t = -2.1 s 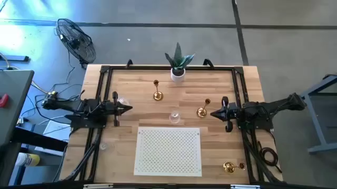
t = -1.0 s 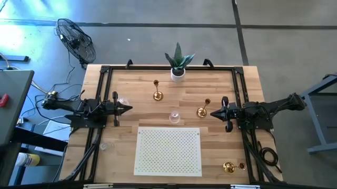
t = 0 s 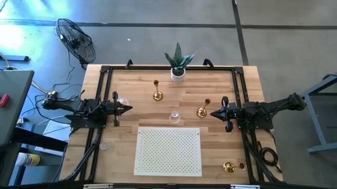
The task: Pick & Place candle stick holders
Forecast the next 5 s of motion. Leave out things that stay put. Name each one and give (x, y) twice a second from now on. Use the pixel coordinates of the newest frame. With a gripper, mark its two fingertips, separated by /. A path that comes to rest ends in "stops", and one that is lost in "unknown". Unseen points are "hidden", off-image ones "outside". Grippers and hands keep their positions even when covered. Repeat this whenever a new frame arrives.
robot's right gripper: (210, 114)/(210, 114) (210, 114)/(210, 114) (210, 114)/(210, 114) (210, 114)/(210, 114) (211, 109)/(211, 109) (211, 110)/(211, 110) (212, 113)/(211, 109) (212, 111)/(212, 106) (220, 107)/(220, 101) (221, 105)/(222, 101) (217, 115)/(218, 111)

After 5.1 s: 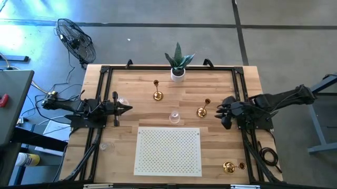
robot's right gripper: (214, 116)/(215, 113) (208, 112)/(209, 109) (206, 110)/(207, 106) (205, 109)/(207, 105) (205, 108)/(207, 104) (205, 108)/(207, 104) (205, 108)/(207, 104) (205, 107)/(207, 103) (204, 107)/(206, 103) (202, 106)/(204, 102) (202, 104)/(204, 100)

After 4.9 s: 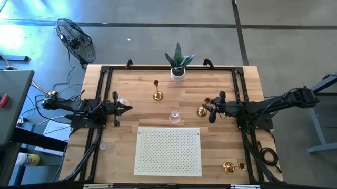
brass candlestick holder: (203, 108) (203, 108) (203, 105) (203, 103) (201, 101) (197, 108) (192, 122) (189, 131) stops
robot's right gripper: (202, 104)/(204, 101) (202, 104)/(204, 100) (203, 102)/(203, 102) (201, 99)/(201, 99) (199, 94)/(199, 94) (195, 112)/(195, 111) (186, 134)/(185, 133) (187, 129)/(187, 128) (187, 129)/(187, 128) (187, 133)/(188, 132) (187, 133)/(187, 131)

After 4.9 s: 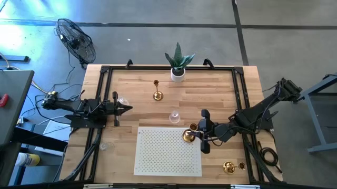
robot's right gripper: (187, 133)/(187, 131) (187, 133)/(187, 132) (187, 133)/(187, 132) (188, 134)/(188, 132) (188, 133)/(188, 130) (188, 134)/(188, 128) (187, 134)/(188, 126) (192, 136)/(192, 127) (200, 136)/(199, 127) (208, 126)/(209, 118) (211, 122)/(212, 114)

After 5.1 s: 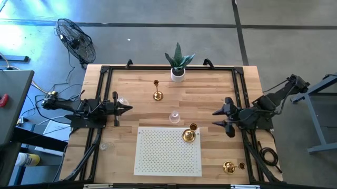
robot's left gripper: (133, 108)/(133, 108) (133, 108)/(133, 108) (133, 108)/(133, 108) (133, 109)/(133, 109) (133, 108)/(133, 108) (131, 101)/(131, 101) (116, 83)/(117, 83) (111, 75)/(111, 75) (118, 88)/(118, 88) (123, 86)/(123, 86) (126, 91)/(126, 91)

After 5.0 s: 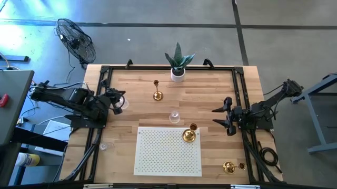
robot's left gripper: (126, 91)/(126, 91) (126, 93)/(128, 99) (119, 94)/(122, 98) (119, 97)/(122, 102) stops

